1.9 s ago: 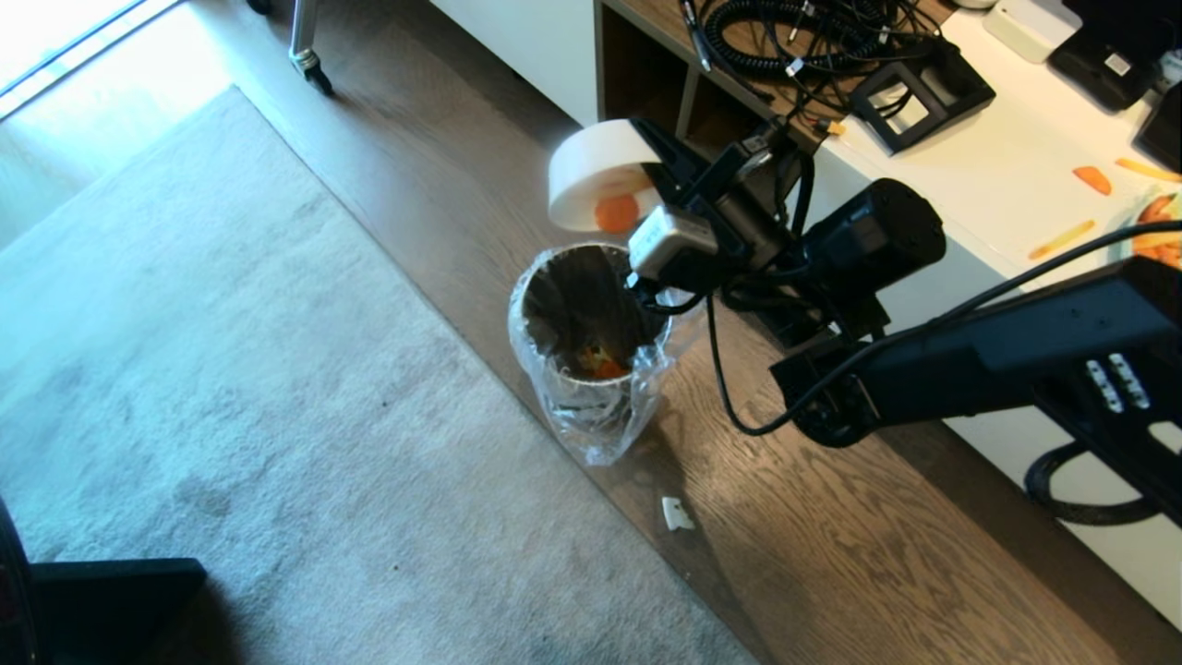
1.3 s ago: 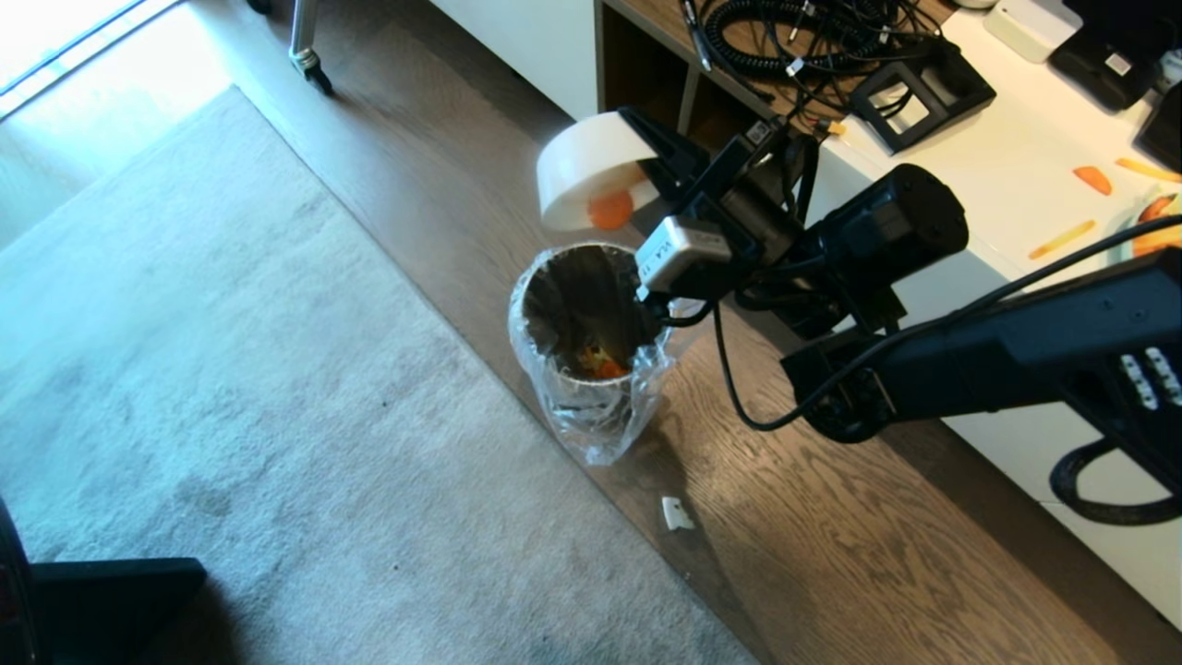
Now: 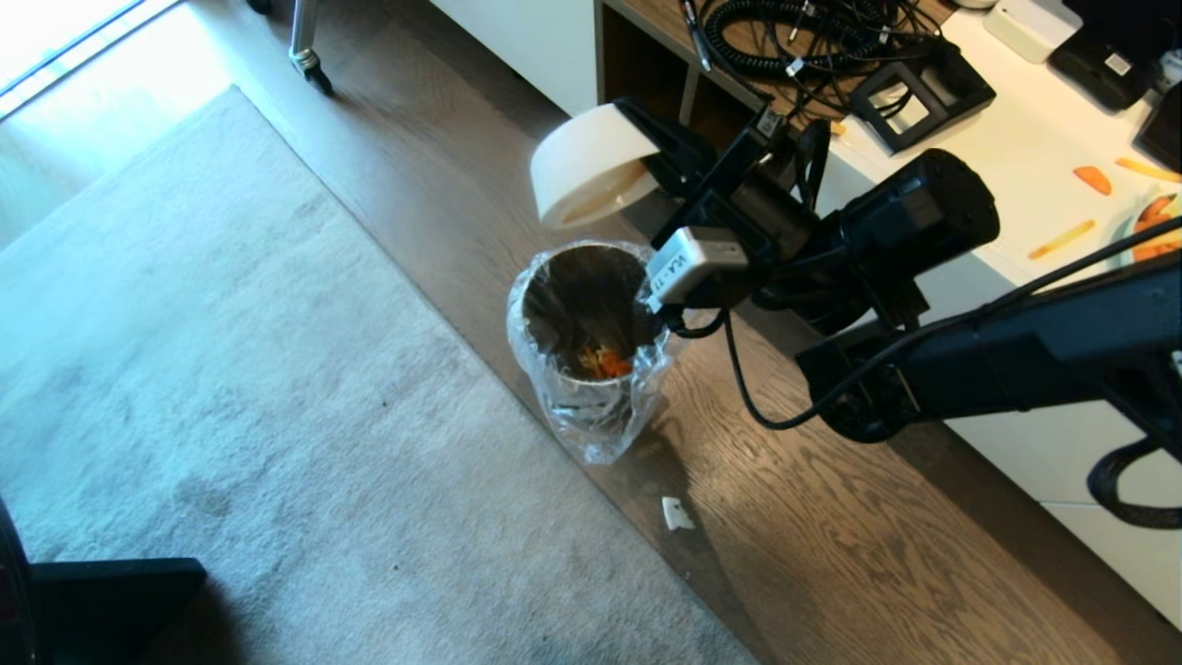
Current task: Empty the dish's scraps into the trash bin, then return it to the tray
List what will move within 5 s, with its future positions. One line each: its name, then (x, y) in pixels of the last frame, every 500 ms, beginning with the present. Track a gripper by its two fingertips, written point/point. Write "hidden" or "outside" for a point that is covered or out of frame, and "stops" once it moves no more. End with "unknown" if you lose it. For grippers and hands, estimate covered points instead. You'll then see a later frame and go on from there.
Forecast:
white bowl: (597, 166) (596, 153) (595, 140) (619, 115) (681, 163) (749, 217) (846, 248) (941, 280) (1012, 346) (1089, 453) (1126, 579)
robot's right gripper: (613, 108)/(616, 102) (609, 69)/(613, 62) (612, 70)/(616, 63) (639, 43)/(644, 35) (720, 105)/(725, 99) (798, 171)/(804, 167) (883, 185)/(890, 181) (999, 234)/(1006, 230) (1065, 285)/(1072, 281) (1173, 392)/(1180, 389) outside

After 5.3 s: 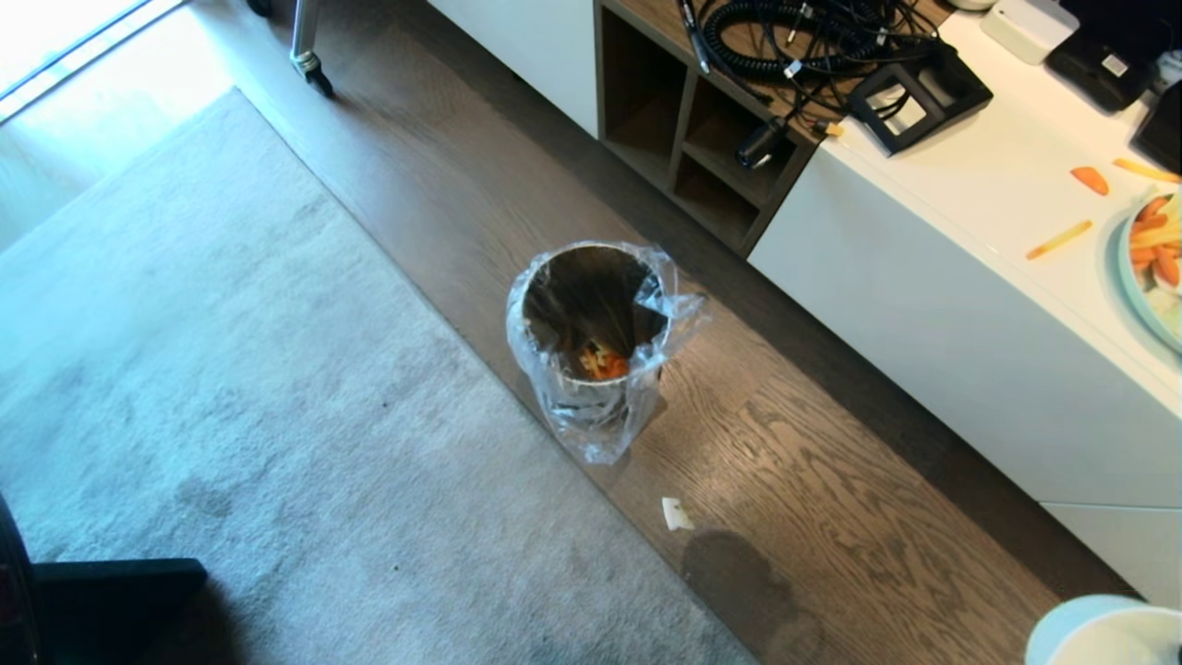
white bowl: (1119, 650) (1119, 659) (1130, 659) (1140, 659) stops
orange carrot slice: (611, 366) (611, 366) (611, 366) (611, 366) (611, 366) (611, 367) (609, 387) (607, 407) hidden hidden hidden

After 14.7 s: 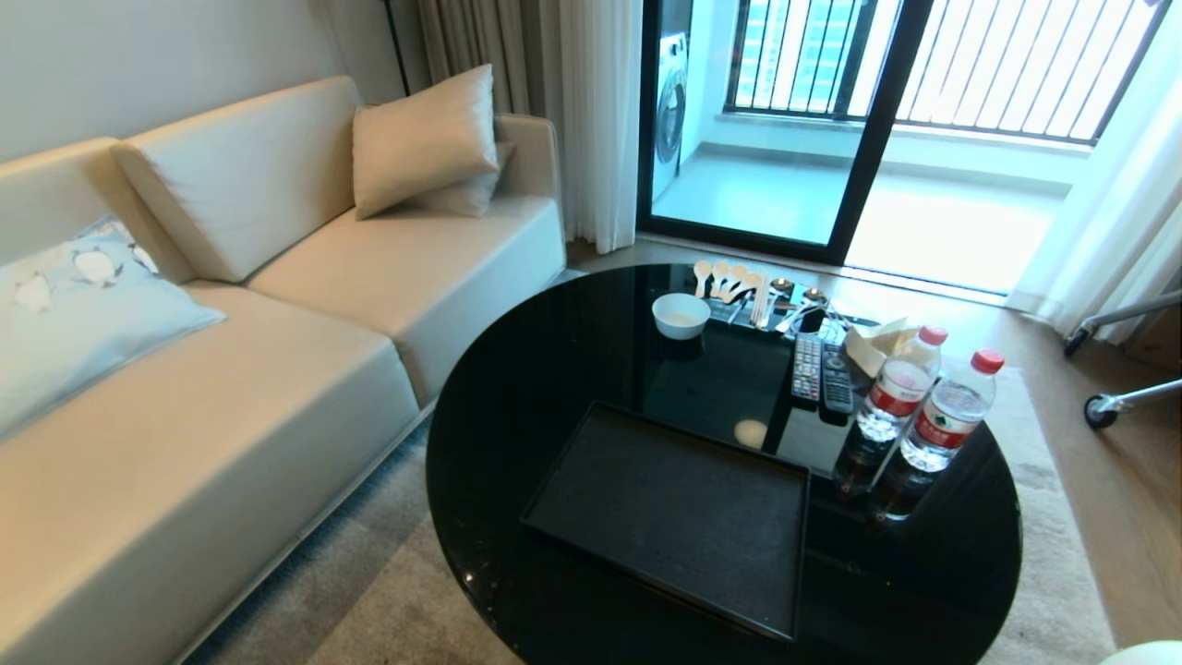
white bowl: (1145, 658) (1159, 658) (1125, 618) (1042, 547) (913, 472) (808, 472) (773, 491) (764, 502) (760, 510) stops
robot's right gripper: outside outside outside (1057, 489)/(1062, 486) (921, 437)/(925, 436) (832, 465)/(835, 464) (796, 486)/(800, 485) (787, 498)/(790, 497) (785, 505)/(788, 505) (784, 511)/(788, 511) (767, 507)/(801, 505)

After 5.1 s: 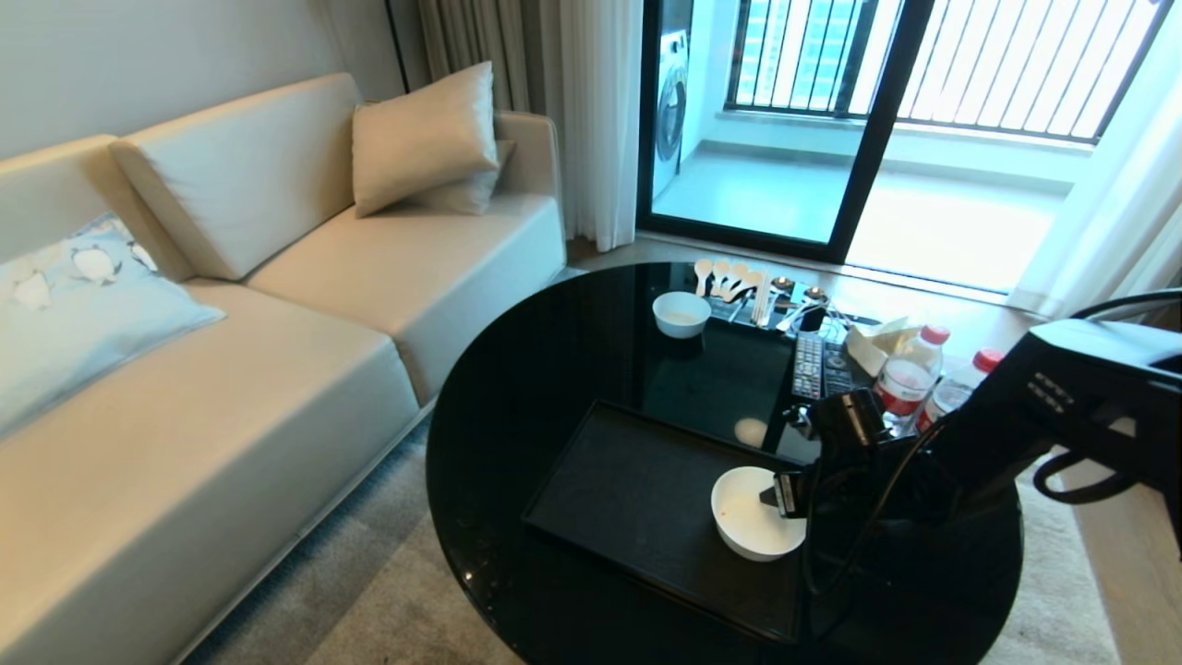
robot's right gripper: (766, 498)/(807, 496) (766, 465)/(824, 462) (800, 425)/(853, 422) (921, 446)/(923, 446) (1048, 511)/(1051, 511) (1135, 578)/(1138, 578) outside outside outside stops

